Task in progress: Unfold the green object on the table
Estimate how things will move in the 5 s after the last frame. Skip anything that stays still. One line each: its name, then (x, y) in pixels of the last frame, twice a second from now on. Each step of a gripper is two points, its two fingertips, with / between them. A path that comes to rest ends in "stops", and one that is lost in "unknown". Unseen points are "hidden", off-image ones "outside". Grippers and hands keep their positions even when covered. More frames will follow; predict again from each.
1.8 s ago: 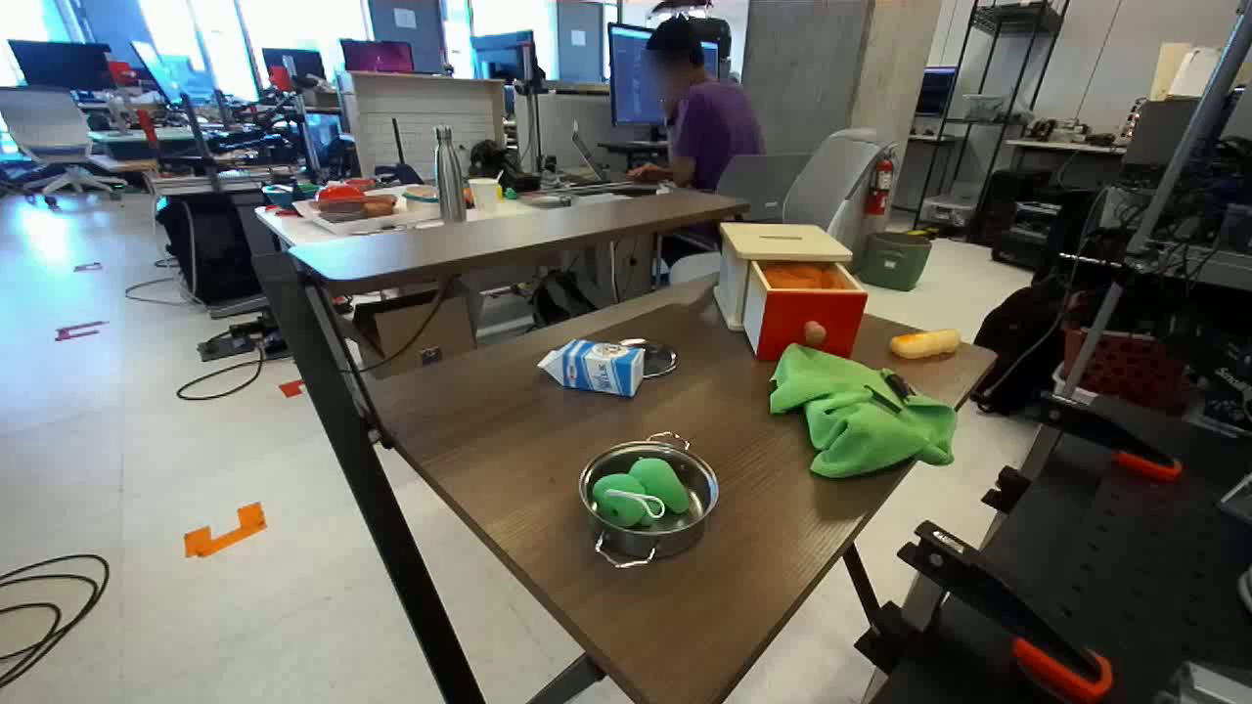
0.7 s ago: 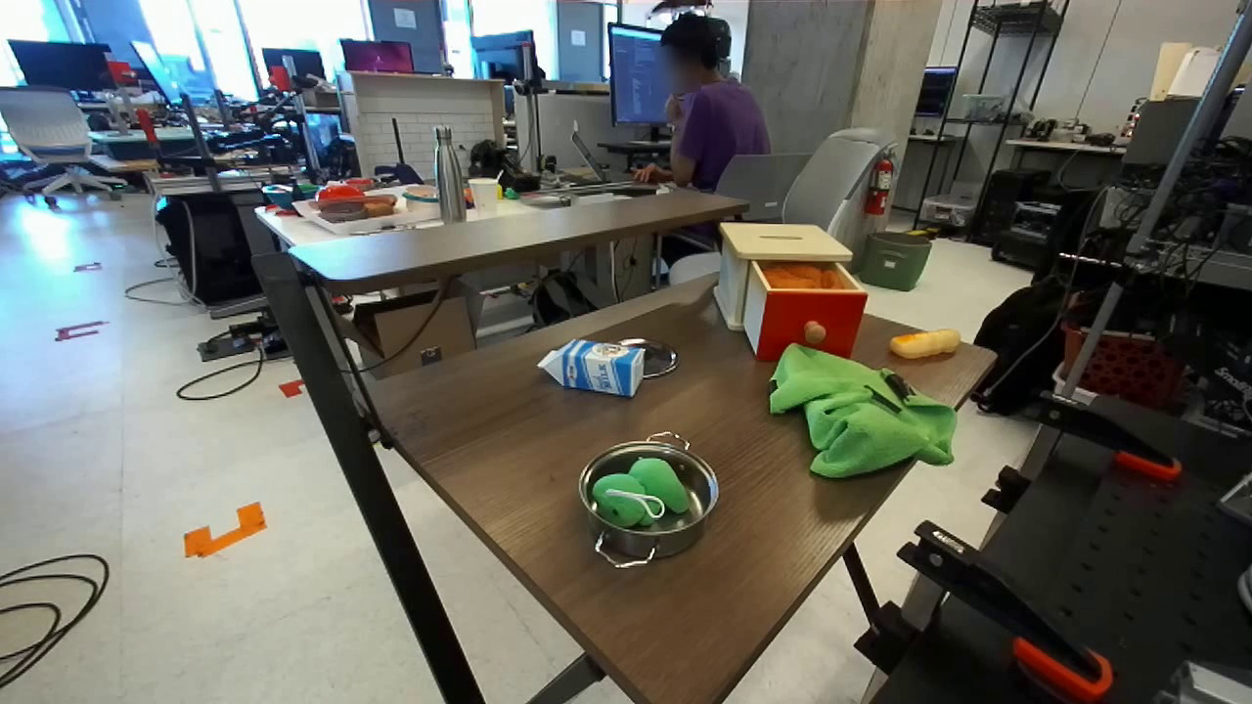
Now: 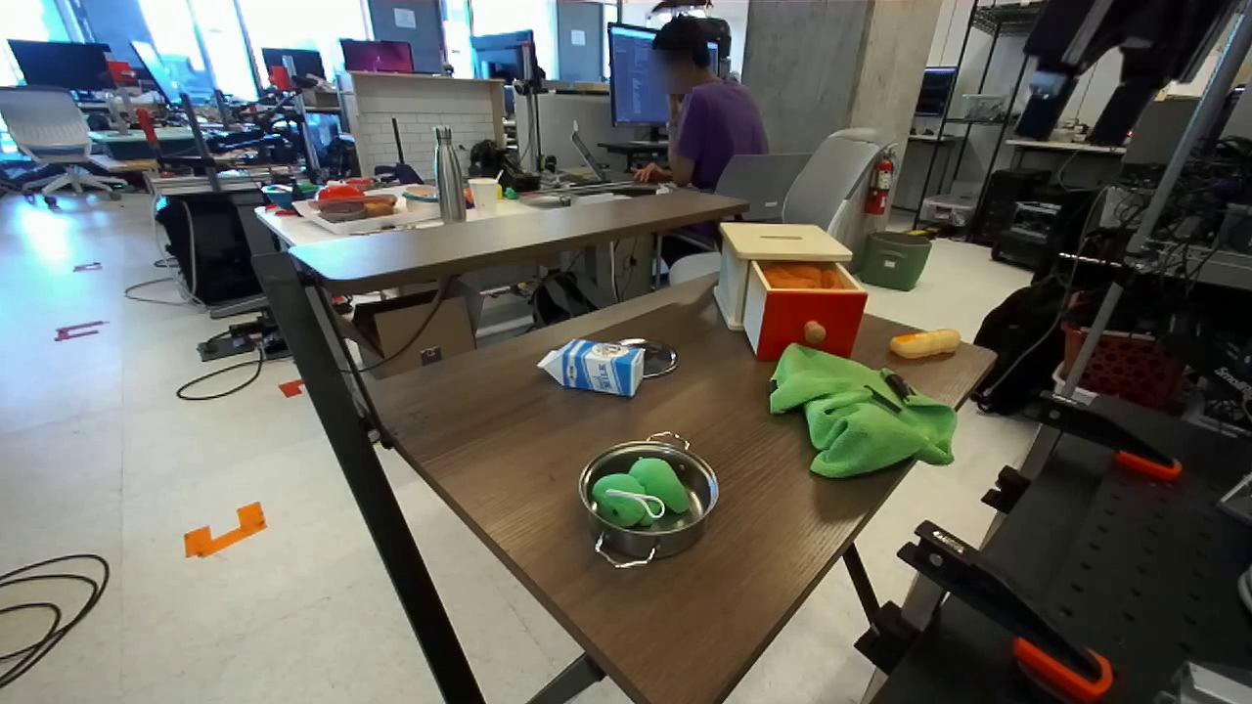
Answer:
gripper: (1099, 147)/(1030, 142) (999, 237)/(927, 243) (990, 297)/(921, 311) (995, 300)/(928, 316) (981, 331)/(916, 349) (949, 365)/(888, 387) (947, 376)/(888, 400) (939, 374)/(883, 400) (915, 396)/(874, 421) (894, 401)/(883, 408) (898, 397)/(881, 408)

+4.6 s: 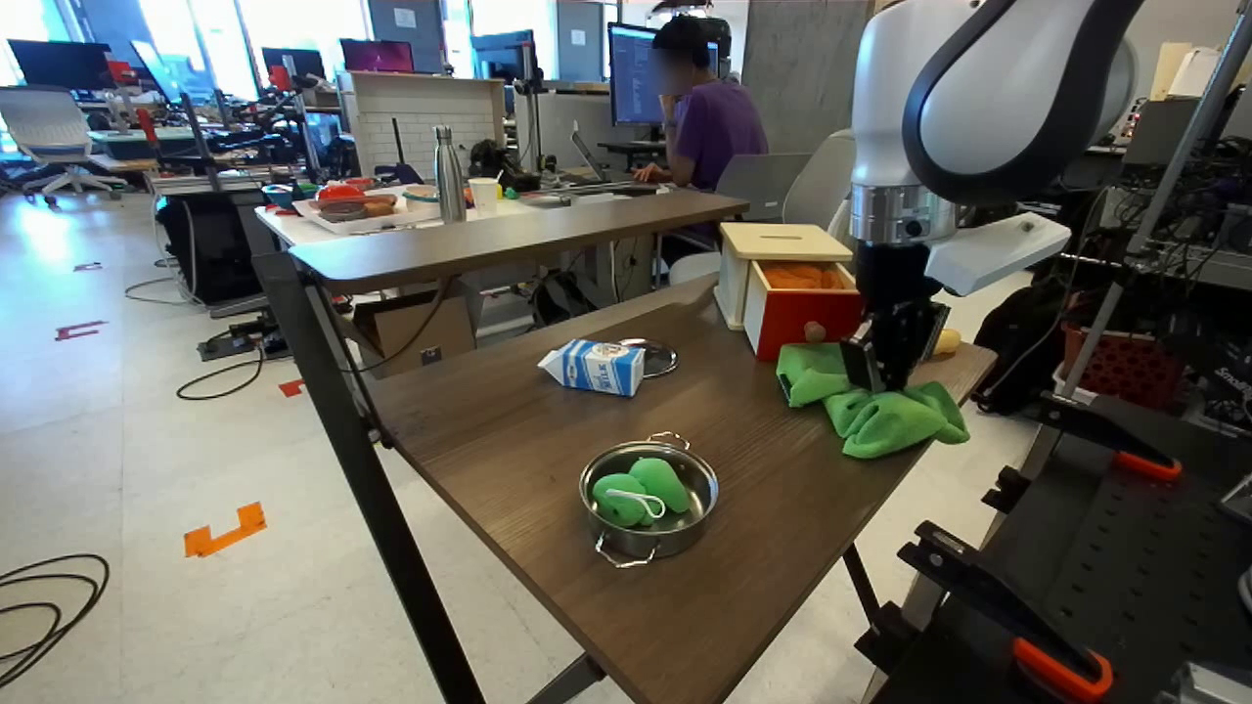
gripper: (893, 401)/(886, 405) (902, 394)/(879, 408) (918, 378)/(867, 408) (912, 377)/(861, 410) (890, 392)/(862, 410) (877, 400)/(874, 402) (893, 390)/(864, 409) (908, 372)/(860, 402) (894, 388)/(875, 400) (907, 377)/(870, 398) (905, 381)/(876, 398)

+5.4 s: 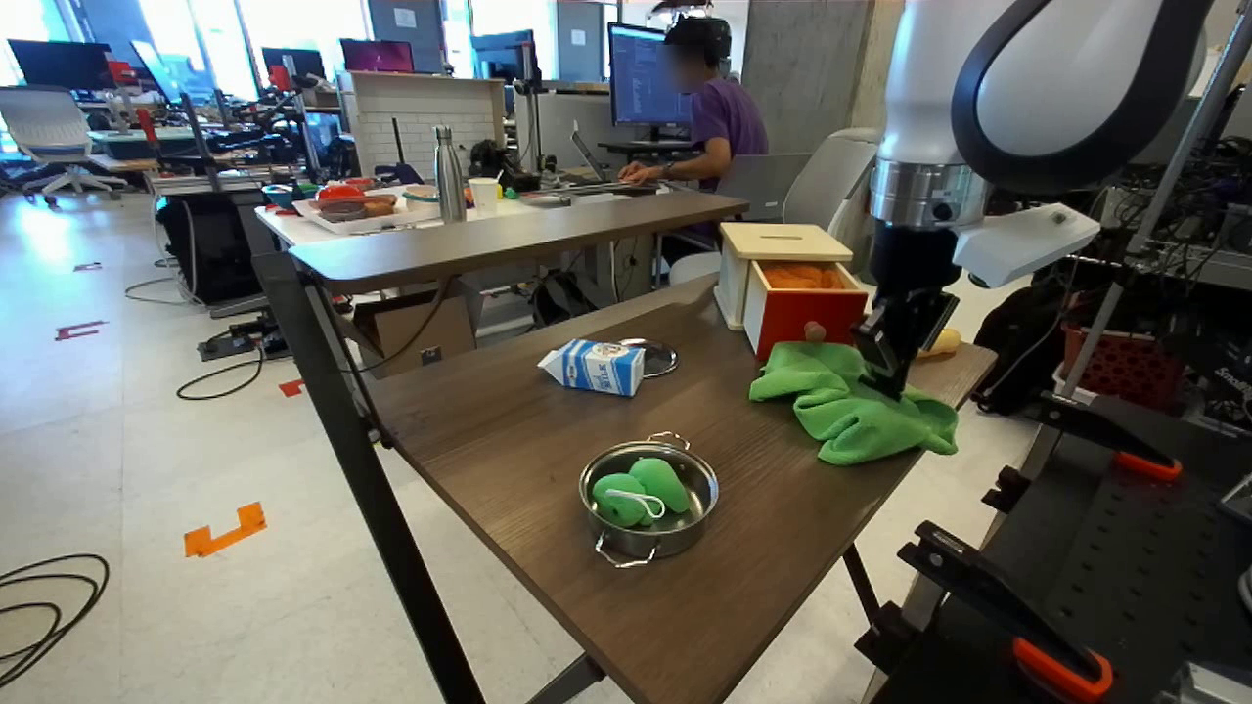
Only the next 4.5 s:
green cloth: (855, 401) (854, 401) (853, 401) (845, 397) (820, 391) (786, 387) (764, 390) (753, 400) (745, 405) (744, 406)
gripper: (891, 391)/(887, 393) (888, 395)/(887, 396) (881, 381)/(880, 382) (867, 356)/(866, 357) (817, 330)/(815, 330) (745, 303)/(744, 303) (702, 287)/(700, 287) (682, 341)/(681, 342) (648, 371)/(646, 371) (627, 403)/(612, 408)

